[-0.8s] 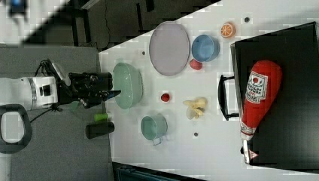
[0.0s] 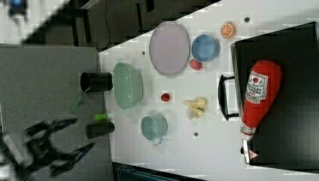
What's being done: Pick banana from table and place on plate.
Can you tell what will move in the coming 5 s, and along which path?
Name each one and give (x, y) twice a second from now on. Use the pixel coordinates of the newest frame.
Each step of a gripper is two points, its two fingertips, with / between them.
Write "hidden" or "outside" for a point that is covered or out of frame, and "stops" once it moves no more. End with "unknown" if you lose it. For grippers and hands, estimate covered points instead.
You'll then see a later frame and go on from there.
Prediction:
peeled toy banana: (196, 107) (196, 107) (196, 107) (196, 107) (191, 106) (191, 104) (194, 101) stops
robot gripper: (95, 143)/(77, 119) (127, 133)/(114, 114) (160, 123)/(150, 109) (193, 113)/(187, 104) (190, 111)/(186, 106) (174, 111)/(171, 107) (147, 112)/(144, 107) (120, 84)/(117, 80) (140, 71)/(137, 67) (163, 59)/(160, 56) (164, 53)/(161, 51)

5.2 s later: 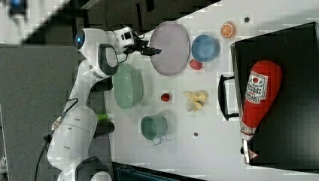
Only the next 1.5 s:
robot gripper: (162, 51)/(159, 50) (142, 74)/(135, 65) (120, 102)/(108, 84) (108, 117)/(93, 94)

